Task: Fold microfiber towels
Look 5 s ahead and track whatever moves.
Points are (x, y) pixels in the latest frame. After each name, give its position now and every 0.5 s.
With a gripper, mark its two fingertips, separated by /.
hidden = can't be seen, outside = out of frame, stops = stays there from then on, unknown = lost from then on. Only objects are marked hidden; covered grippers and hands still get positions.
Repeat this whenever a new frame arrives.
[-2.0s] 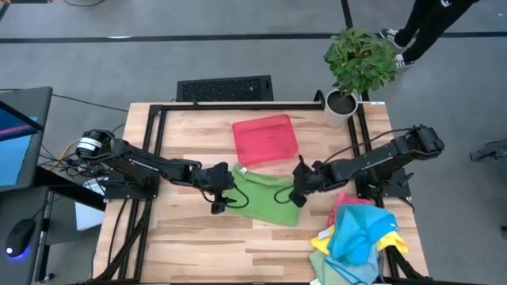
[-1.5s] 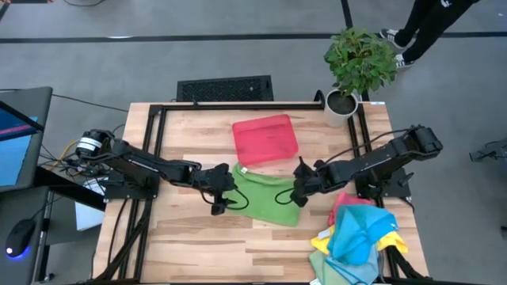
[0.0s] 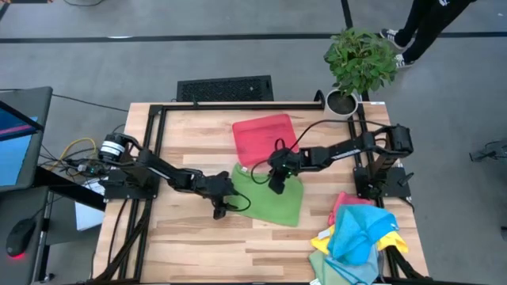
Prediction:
robot's left gripper: (237, 196)/(237, 208) (237, 196)/(237, 209) (237, 197)/(236, 209) (236, 200)/(234, 212) (234, 198)/(233, 210) (232, 199)/(231, 213) (232, 205)/(232, 219) (233, 206)/(233, 219) (235, 203)/(235, 217) stops
robot's right gripper: (269, 176)/(270, 173) (272, 166)/(273, 165) (279, 190)/(281, 183) (286, 218)/(287, 209) (292, 218)/(294, 210) (293, 216)/(294, 210) (292, 216)/(293, 209) (293, 215)/(295, 209) (295, 212)/(296, 206) (295, 222)/(298, 210) (300, 221)/(302, 210)

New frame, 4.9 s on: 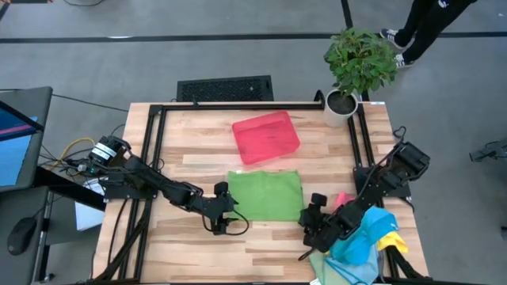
green microfiber towel: (265, 196) (265, 196) (262, 196) (253, 196) (247, 196) (245, 197) (244, 198) stops
robot's left gripper: (238, 205)/(238, 219) (238, 204)/(238, 219) (237, 209)/(236, 223) (231, 209)/(230, 223) (230, 206)/(230, 220) (230, 205)/(230, 219) (229, 206)/(229, 220) (219, 202)/(220, 216) (220, 205)/(221, 220) (215, 204)/(217, 218) (215, 202)/(217, 217)
robot's right gripper: (299, 222)/(301, 211) (301, 215)/(302, 213) (290, 209)/(291, 208) (266, 200)/(266, 198) (253, 200)/(253, 199) (239, 211)/(238, 209) (231, 209)/(231, 208) (227, 210)/(226, 203) (231, 201)/(231, 189) (232, 188)/(232, 177) (236, 182)/(237, 172)

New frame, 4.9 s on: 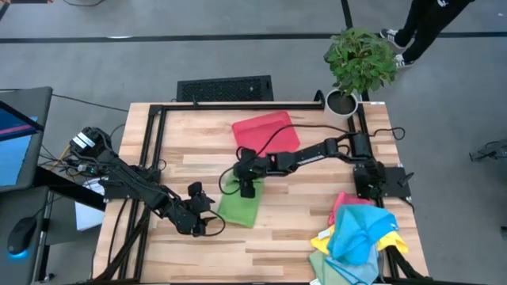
green microfiber towel: (240, 199) (240, 195) (241, 188) (244, 188) (243, 191) (239, 194) (233, 198) (225, 203) (225, 203) (225, 203) (229, 201)
red plastic tray: (266, 138) (266, 137) (266, 135) (267, 135) (280, 146) (285, 157) (290, 158) (294, 155) stops
robot's left gripper: (215, 203)/(217, 217) (215, 202)/(217, 217) (220, 196)/(223, 210) (238, 198)/(239, 212) (236, 207)/(237, 221) (231, 210)/(230, 224) (213, 219)/(211, 234) (220, 212)/(220, 227) (223, 221)/(223, 235) stops
robot's right gripper: (234, 182)/(235, 172) (237, 173)/(237, 172) (241, 167)/(242, 164) (250, 163)/(253, 156) (261, 174)/(264, 167) (259, 173)/(261, 166) (267, 179)/(269, 173) (255, 198)/(257, 192) (249, 202)/(251, 196) (250, 198)/(252, 192) (250, 189)/(253, 183)

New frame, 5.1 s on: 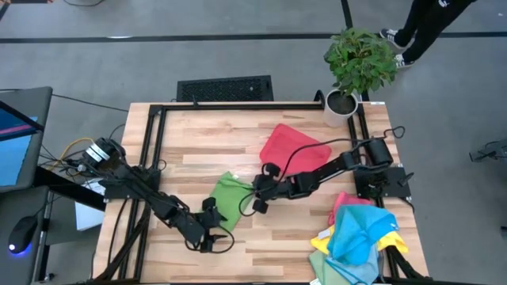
red plastic tray: (295, 152) (295, 152) (295, 153) (284, 154) (276, 153) (277, 152) (278, 151) (268, 141) (261, 138) stops
robot's left gripper: (228, 221)/(227, 236) (228, 210)/(228, 224) (224, 215)/(224, 229) (222, 216)/(221, 230) (217, 219)/(217, 234) stops
robot's right gripper: (250, 189)/(253, 183) (258, 183)/(260, 177) (273, 153)/(276, 149) (253, 153)/(255, 149) (240, 157)/(241, 152) (292, 182)/(294, 177) (315, 167)/(318, 163) (301, 140)/(303, 136) (272, 128)/(275, 124) (245, 133)/(247, 129) (241, 142)/(242, 138)

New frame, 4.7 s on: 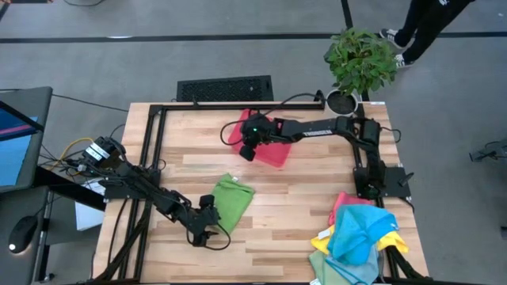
green microfiber towel: (230, 203) (227, 208) (224, 212) (221, 216) (218, 220) (220, 218) stops
red plastic tray: (261, 138) (259, 143) (256, 147) (254, 151) stops
robot's left gripper: (218, 220)/(216, 235) (217, 221)/(214, 235) (216, 222)/(214, 236) (209, 233)/(204, 247) (202, 235)/(196, 248) (213, 217)/(205, 229) (209, 221)/(204, 234) (206, 228)/(211, 241) (193, 229)/(203, 234) (196, 229)/(206, 232) (195, 223)/(206, 226)
robot's right gripper: (241, 141)/(243, 137) (240, 143)/(242, 139) (235, 165)/(236, 161) (241, 177)/(241, 172) (232, 203)/(232, 198) (246, 205)/(247, 200) (250, 206)/(253, 197) (239, 208)/(243, 196) stops

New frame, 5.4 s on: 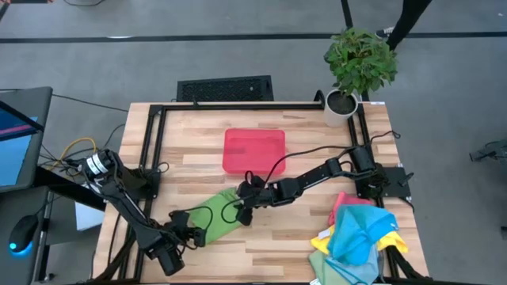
green microfiber towel: (218, 215) (220, 213) (221, 212) (225, 206) (236, 182) (247, 157) (252, 148) (254, 150) stops
robot's left gripper: (194, 229)/(206, 231) (199, 226)/(210, 228) (201, 219)/(206, 221) (207, 211)/(207, 211) (212, 174)/(212, 175) (232, 149)/(232, 149) (236, 146)/(236, 147) (235, 146)/(235, 146) (233, 144)/(238, 148) (233, 145)/(238, 151) (225, 186)/(227, 193)
robot's right gripper: (234, 207)/(239, 196) (233, 208)/(238, 197) (236, 205)/(237, 203) (237, 203)/(237, 203) (249, 170)/(249, 170) (267, 149)/(267, 149) (273, 144)/(273, 144) (271, 145)/(272, 144) (270, 147)/(274, 141) (287, 150)/(293, 142) (284, 187)/(288, 181)

